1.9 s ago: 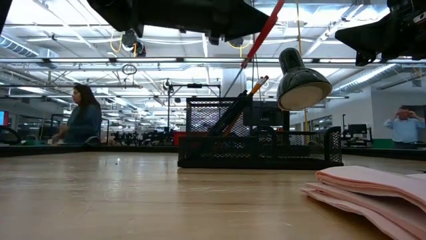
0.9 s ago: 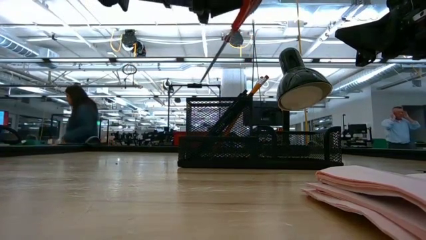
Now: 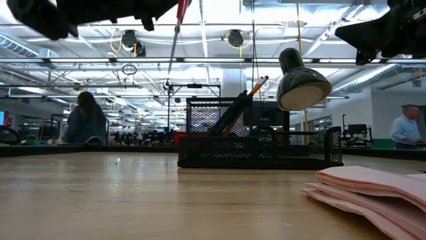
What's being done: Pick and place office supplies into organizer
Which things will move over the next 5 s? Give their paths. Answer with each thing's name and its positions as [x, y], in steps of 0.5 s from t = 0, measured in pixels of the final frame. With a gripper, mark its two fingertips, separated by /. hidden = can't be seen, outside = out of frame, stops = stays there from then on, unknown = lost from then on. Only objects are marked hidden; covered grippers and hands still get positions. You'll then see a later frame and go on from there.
red-handled scissors: [179, 22] [210, 37] [221, 59] [222, 80] [224, 97] [230, 100] stops
robot's left gripper: outside [220, 15]/[221, 10] [229, 36]/[230, 31] [232, 70]/[234, 67] [233, 80]/[235, 79] [231, 88]/[235, 85] [217, 25]/[219, 18] [135, 17]/[134, 16] [137, 44]/[137, 44] [142, 69]/[139, 69] [157, 80]/[156, 80]
robot's right gripper: [339, 46]/[339, 46] [339, 41]/[339, 41] [339, 42]/[339, 42] [339, 39]/[339, 39] [339, 39]/[339, 39] [339, 39]/[339, 39] [340, 40]/[339, 40] [339, 59]/[339, 59] [356, 35]/[356, 36] [342, 69]/[336, 73] [414, 89]/[398, 105]

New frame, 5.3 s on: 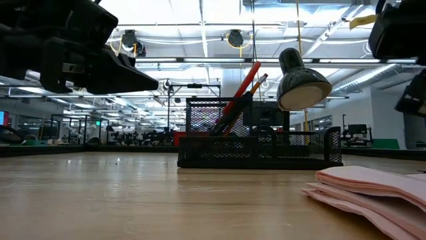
black binder clip: hidden hidden hidden hidden hidden hidden [227, 109] [226, 127] [224, 129] [231, 145] [234, 153]
robot's left gripper: [159, 85]/[158, 85] [162, 86]/[161, 86] [162, 88]/[161, 88] [161, 91]/[161, 91] [161, 91]/[160, 92] [162, 92]/[161, 92] stops
robot's right gripper: outside outside outside outside outside [269, 60]/[269, 60] [233, 104]/[233, 104] [232, 128]/[232, 128] [232, 129]/[232, 129] [232, 131]/[233, 130] [233, 130]/[234, 126]

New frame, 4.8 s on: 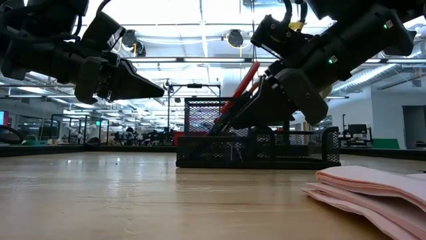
robot's right gripper: [233, 131]/[234, 128] [246, 70]/[245, 73] outside outside outside outside outside outside outside outside outside

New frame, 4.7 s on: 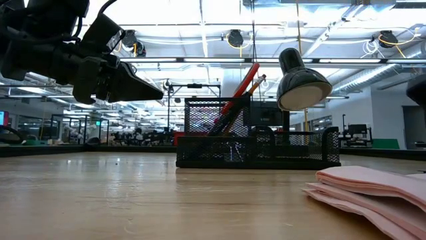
black binder clip: hidden hidden hidden hidden [261, 47] [247, 71] [231, 101] [214, 131] [203, 148] [201, 151] [201, 151]
robot's right gripper: outside outside outside outside [284, 29]/[284, 29] [229, 89]/[229, 89] [207, 122]/[207, 122] [214, 138]/[214, 138] [213, 140]/[214, 136] [220, 70]/[220, 69] outside

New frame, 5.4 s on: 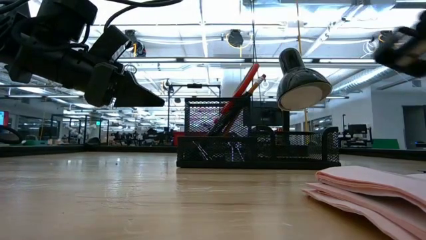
black binder clip: hidden hidden hidden hidden hidden hidden hidden [284, 45] [248, 91] [223, 124] [229, 132]
robot's right gripper: outside outside outside outside outside outside outside [354, 32]/[354, 32] [248, 88]/[248, 88] [228, 120]/[228, 120] [233, 123]/[233, 123]

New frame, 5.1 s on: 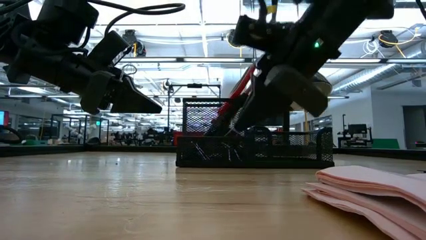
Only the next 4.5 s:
black binder clip: [230, 134] [224, 148] stops
robot's right gripper: [235, 130]/[235, 130] [232, 144]/[232, 141] [242, 89]/[240, 86] [338, 115]/[320, 115] [391, 168]/[356, 164] [395, 211]/[360, 198] [385, 215]/[369, 208] [358, 187]/[353, 185] [332, 165]/[330, 164] [347, 160]/[343, 160]

